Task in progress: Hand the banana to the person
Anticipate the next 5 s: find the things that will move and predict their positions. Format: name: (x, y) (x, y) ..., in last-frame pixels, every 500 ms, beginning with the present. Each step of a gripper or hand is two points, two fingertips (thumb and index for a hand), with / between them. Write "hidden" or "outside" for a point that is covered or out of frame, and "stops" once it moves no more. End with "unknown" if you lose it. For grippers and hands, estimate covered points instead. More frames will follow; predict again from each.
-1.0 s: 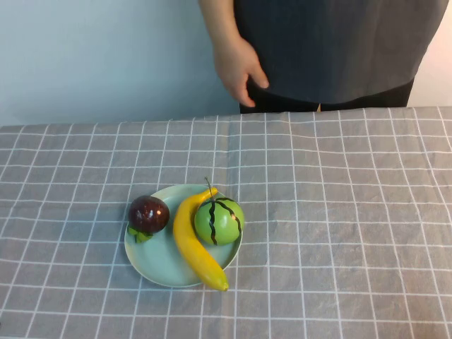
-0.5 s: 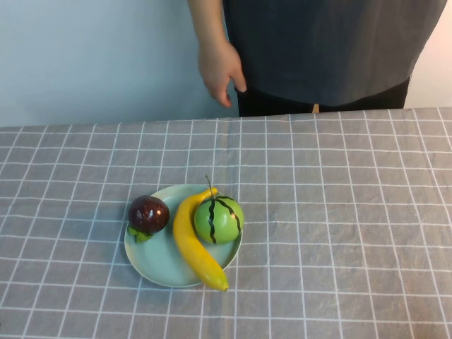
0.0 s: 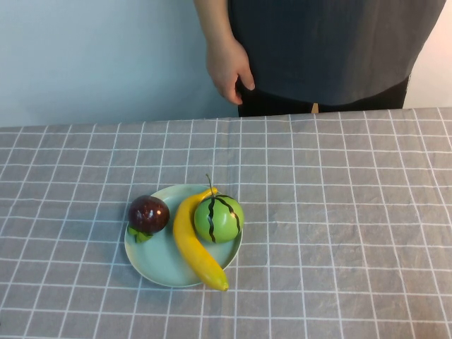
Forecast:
yellow banana: (194, 242) (194, 242) (194, 242) (194, 242) (194, 242) (194, 242) (194, 242) (193, 242) (192, 243) (189, 241) (186, 234)
light teal plate: (183, 236) (183, 236) (183, 236) (183, 236) (183, 236) (183, 236) (183, 236) (183, 236) (183, 236) (186, 236) (192, 236)
small green striped watermelon: (219, 220) (219, 220) (219, 220) (219, 220) (219, 220) (219, 220) (219, 220) (219, 218) (219, 216) (222, 218) (229, 228)
person's hand: (252, 88)/(240, 103) (249, 93)/(237, 107) (251, 91)/(239, 106) (250, 91)/(238, 106) (251, 91)/(239, 106) (252, 91)/(240, 106) (256, 94)/(250, 110) (263, 102)/(275, 128) (269, 110)/(301, 147) (272, 118)/(312, 160) (275, 129)/(314, 171)
robot's left gripper: outside outside outside outside (53, 249)/(53, 249) (197, 257)/(197, 257) (183, 253)/(221, 259) (182, 245)/(221, 245) (185, 258)/(222, 258) (190, 263)/(213, 263) (181, 254)/(199, 256)

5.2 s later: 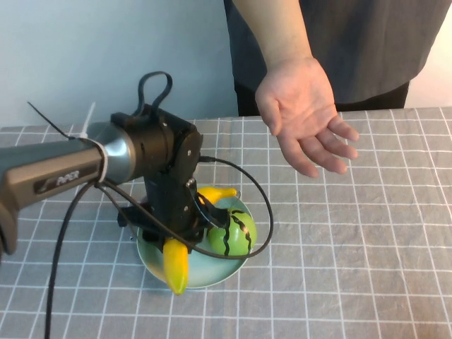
yellow banana: (185, 232) (190, 188) (194, 145) (247, 124) (282, 123) (280, 130) (277, 132) (276, 129) (274, 125) (289, 115) (280, 117)
person's hand: (275, 133)/(315, 175) (261, 134)/(300, 178) (246, 135)/(286, 180) (227, 130)/(270, 180) (213, 131)/(262, 179) (214, 133)/(262, 177) (228, 132)/(260, 170) (247, 130)/(256, 161) (244, 128)/(254, 156) (263, 116)/(271, 147) (252, 117)/(261, 148)
robot's left gripper: (179, 247)/(198, 248) (146, 204)/(168, 209) (127, 158)/(146, 174) (268, 114)/(280, 135) (271, 117)/(280, 138) (271, 107)/(290, 150) (189, 62)/(202, 75) (89, 214)/(89, 214) (92, 220)/(92, 220) (17, 212)/(17, 212) outside

